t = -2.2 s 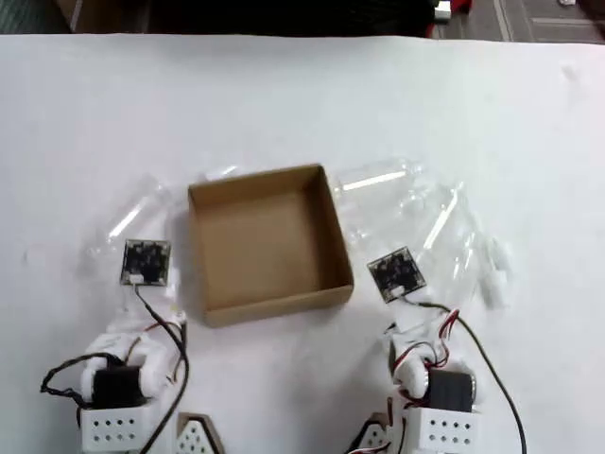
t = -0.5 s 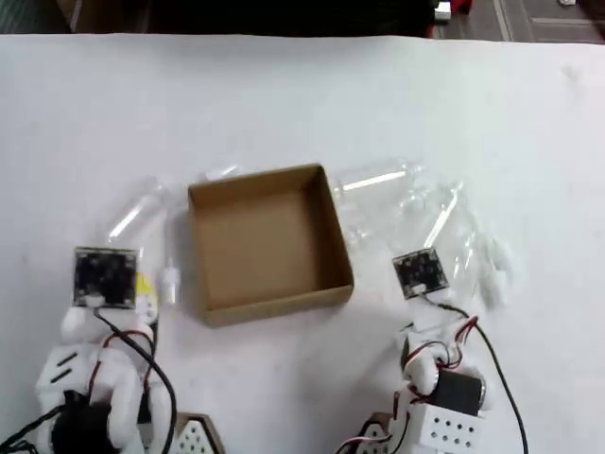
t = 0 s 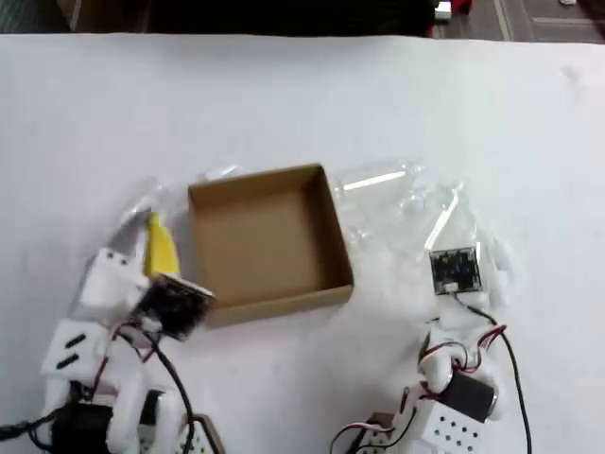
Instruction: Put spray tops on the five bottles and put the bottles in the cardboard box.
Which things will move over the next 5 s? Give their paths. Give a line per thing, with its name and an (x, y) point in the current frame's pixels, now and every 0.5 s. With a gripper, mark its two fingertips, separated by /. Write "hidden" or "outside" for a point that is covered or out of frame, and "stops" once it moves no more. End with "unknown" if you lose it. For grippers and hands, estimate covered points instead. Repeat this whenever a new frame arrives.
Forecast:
clear plastic bottle: (387, 216) (387, 216) (387, 216) (387, 216) (389, 218) (391, 222) (393, 224) (395, 229) (397, 236) stops
left gripper: (149, 209)/(156, 212) (258, 170)/(268, 179) (391, 148)/(410, 173) (382, 160)/(407, 194) (370, 166)/(391, 201) (371, 170)/(387, 206) (374, 170)/(384, 206) (378, 176)/(383, 217) (372, 169)/(389, 212) (368, 156)/(395, 192) (363, 149)/(397, 177)

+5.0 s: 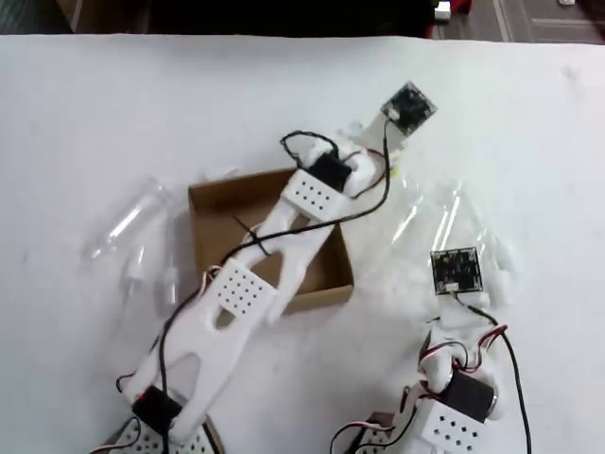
clear plastic bottle: (374, 184) (385, 226) (389, 231) (389, 232) (395, 233) (397, 234) (405, 210) (406, 161) (394, 83) (154, 125) (195, 182)
clear plastic bottle: (396, 237) (381, 287) (382, 301) (384, 304) (385, 306) (397, 305) (390, 307) (381, 308) stops
left gripper: (363, 149)/(397, 177) (367, 177)/(393, 208) (377, 184)/(404, 217) (384, 187)/(411, 220) (389, 206)/(417, 243) (390, 215)/(415, 258) (396, 189)/(422, 230) (388, 140)/(423, 183) (357, 69)/(409, 122) (129, 96)/(220, 147) (174, 166)/(241, 207)
right gripper: (449, 275)/(457, 275) (449, 275)/(457, 275) (449, 275)/(457, 275) (449, 275)/(457, 275) (449, 275)/(457, 275) (449, 275)/(457, 275) (460, 278)/(468, 279) (466, 280)/(474, 281) (459, 278)/(467, 278) (459, 278)/(467, 278) (451, 273)/(458, 273)

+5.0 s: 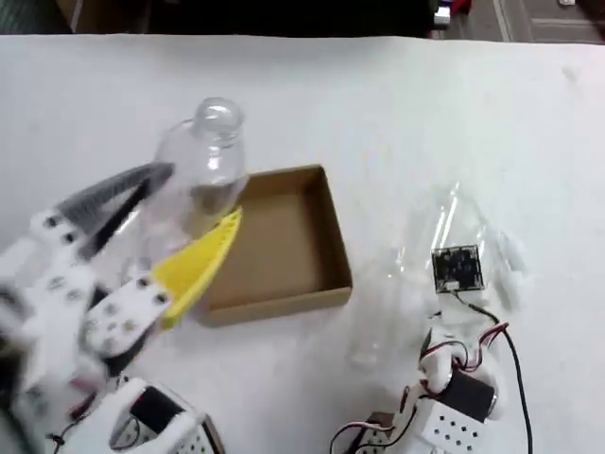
clear plastic bottle: (195, 182) (242, 188) (268, 215) (279, 231) (279, 234) (279, 236) (278, 236) (277, 237) (275, 237) (272, 234) (276, 228)
left gripper: (174, 166)/(241, 207) (224, 174)/(280, 199) (251, 204)/(299, 223) (265, 219)/(310, 243) (265, 220)/(311, 250) (265, 221)/(311, 253) (265, 221)/(310, 253) (265, 221)/(309, 255) (265, 221)/(308, 258) (258, 220)/(304, 255) (232, 219)/(284, 255)
right gripper: (451, 273)/(458, 273) (424, 241)/(432, 239) (358, 184)/(367, 182) (318, 169)/(332, 166) (301, 188)/(323, 182) (289, 200)/(318, 192) (286, 203)/(317, 193) (283, 206)/(313, 195) (278, 207)/(303, 196) (273, 204)/(294, 194) (265, 195)/(285, 185)

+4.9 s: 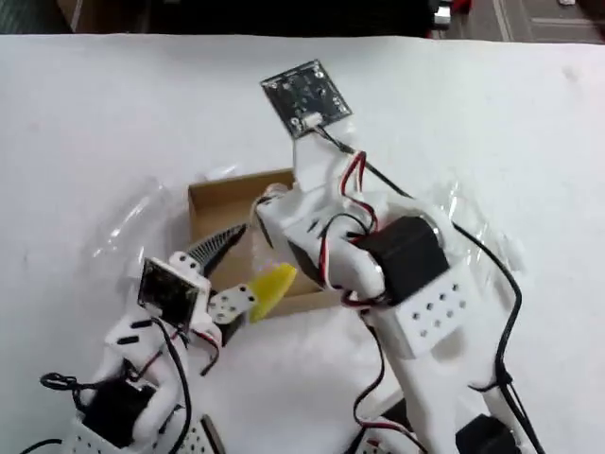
clear plastic bottle: (272, 232) (289, 212) (289, 198) (297, 194) (304, 190) stops
left gripper: (248, 224)/(297, 268) (170, 198)/(233, 205) (152, 187)/(213, 188) (156, 186)/(216, 188) (159, 185)/(219, 187) (159, 185)/(219, 187) (161, 188)/(221, 189) (162, 188)/(221, 189) (162, 188)/(221, 189) (162, 188)/(221, 189) (172, 189)/(231, 194)
right gripper: (262, 200)/(282, 189) (279, 178)/(299, 170) (280, 164)/(301, 159) (289, 162)/(311, 157) (299, 161)/(321, 155) (325, 136)/(357, 133) (392, 180)/(431, 179) (401, 207)/(440, 207) (400, 210)/(439, 210) (420, 205)/(458, 207) (437, 192)/(472, 195)

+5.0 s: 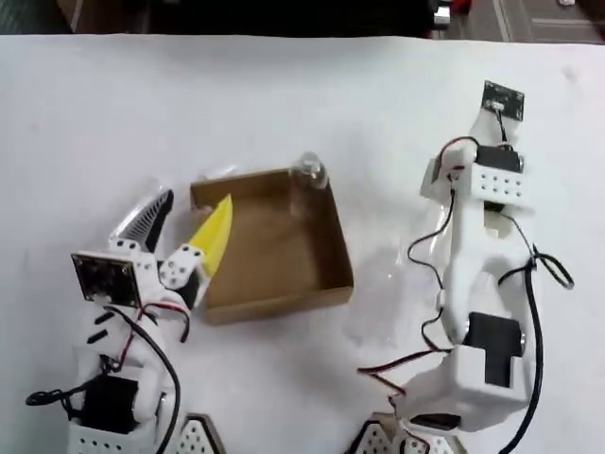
clear plastic bottle: (443, 232) (443, 232) (448, 228) (450, 225) (448, 202) (446, 175) (443, 148) (365, 171) (297, 190) (270, 194) (265, 196)
left gripper: (172, 189)/(231, 194) (172, 189)/(231, 194) (172, 189)/(231, 194) (172, 189)/(231, 194) (172, 189)/(231, 194) (172, 189)/(231, 194) (172, 189)/(231, 194) (163, 188)/(221, 191) (152, 186)/(208, 187) (135, 182)/(180, 180) (135, 182)/(180, 180)
right gripper: (437, 192)/(472, 195) (440, 175)/(475, 180) (430, 183)/(466, 188) (437, 187)/(466, 192) (442, 165)/(469, 170) (447, 138)/(472, 142) (452, 111)/(475, 113) (357, 120)/(380, 118) (275, 132)/(297, 125) (243, 152)/(261, 144) (235, 162)/(252, 152)

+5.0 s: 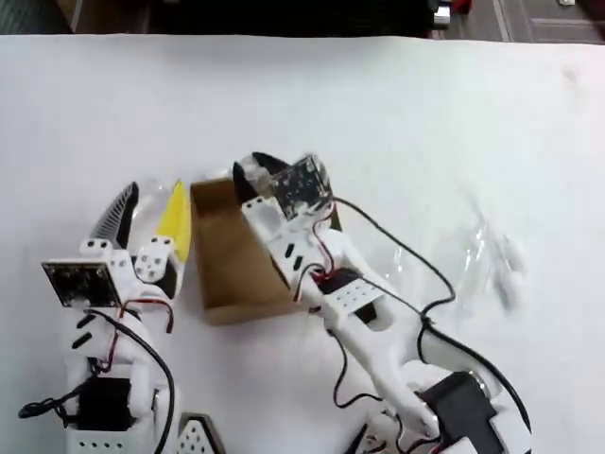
left gripper: (135, 182)/(180, 180) (138, 182)/(182, 180) (139, 182)/(183, 180) (139, 182)/(183, 180) (139, 182)/(183, 180) (126, 186)/(172, 185) (94, 196)/(145, 200) (58, 201)/(110, 213) (73, 224)/(105, 264) (77, 234)/(102, 277) (81, 220)/(104, 259)
right gripper: (235, 162)/(252, 152) (237, 161)/(254, 152) (238, 160)/(256, 151) (240, 161)/(261, 150) (249, 159)/(282, 140) (284, 162)/(319, 147) (360, 202)/(395, 197) (388, 216)/(423, 215) (385, 217)/(420, 213) (372, 214)/(408, 206) (367, 215)/(403, 206)

